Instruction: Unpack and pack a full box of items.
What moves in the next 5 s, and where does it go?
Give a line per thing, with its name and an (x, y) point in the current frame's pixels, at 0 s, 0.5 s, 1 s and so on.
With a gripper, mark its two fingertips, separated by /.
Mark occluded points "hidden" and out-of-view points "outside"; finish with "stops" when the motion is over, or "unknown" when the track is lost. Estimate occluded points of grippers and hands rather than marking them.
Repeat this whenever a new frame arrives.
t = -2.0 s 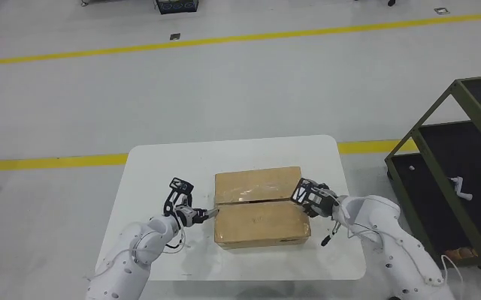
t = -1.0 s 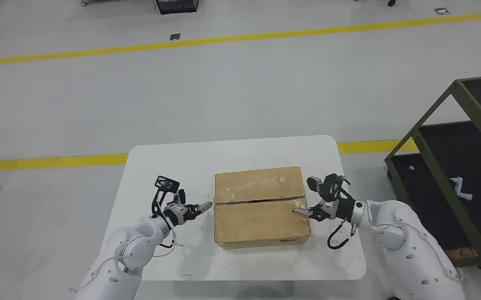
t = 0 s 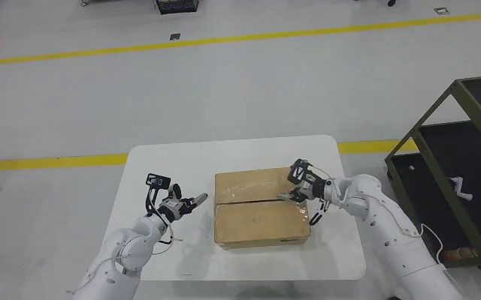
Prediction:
clear tape strip: (257, 187) (257, 187) (257, 188) (258, 191) (260, 196) stops
robot's left gripper: (176, 188)/(207, 196) (176, 188)/(207, 196) (176, 188)/(207, 196) (176, 188)/(207, 196) (176, 188)/(207, 196) (178, 188)/(209, 196) (186, 186)/(217, 197) (192, 186)/(221, 197) (197, 183)/(228, 197) (206, 181)/(233, 194) (230, 194)/(230, 194)
robot's right gripper: (278, 200)/(294, 168) (276, 188)/(281, 178) (279, 184)/(279, 184) (286, 191)/(286, 191) (288, 196)/(288, 196) (288, 198)/(288, 198) (289, 202)/(289, 202) stops

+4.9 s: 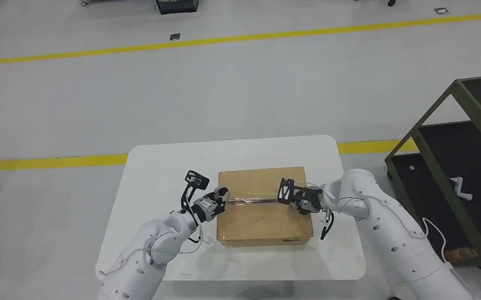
robot's left gripper: (229, 192)/(230, 192) (236, 195)/(236, 195) (236, 195)/(237, 195) (236, 196)/(237, 196) (237, 196)/(237, 196) (236, 195)/(236, 195) (232, 192)/(240, 196) (215, 184)/(245, 201) (205, 179)/(236, 193) (200, 179)/(232, 192) (196, 179)/(229, 192)
robot's right gripper: (291, 204)/(291, 204) (291, 204)/(291, 204) (291, 205)/(292, 204) (297, 217)/(307, 178) (299, 189)/(312, 164) (280, 191)/(281, 191) (275, 196)/(275, 196) (274, 195)/(274, 195) (277, 187)/(277, 187) (275, 200)/(275, 200) (270, 192)/(270, 192)

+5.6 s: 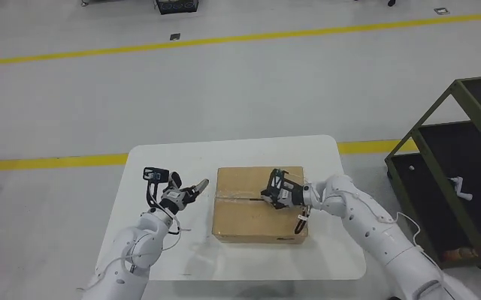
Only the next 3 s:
robot's left gripper: (175, 176)/(209, 182) (158, 176)/(193, 179) (135, 181)/(175, 182) stops
robot's right gripper: (261, 198)/(261, 197) (306, 158)/(307, 158) (353, 173)/(353, 173) (334, 186)/(364, 177) (332, 188)/(368, 177) stops

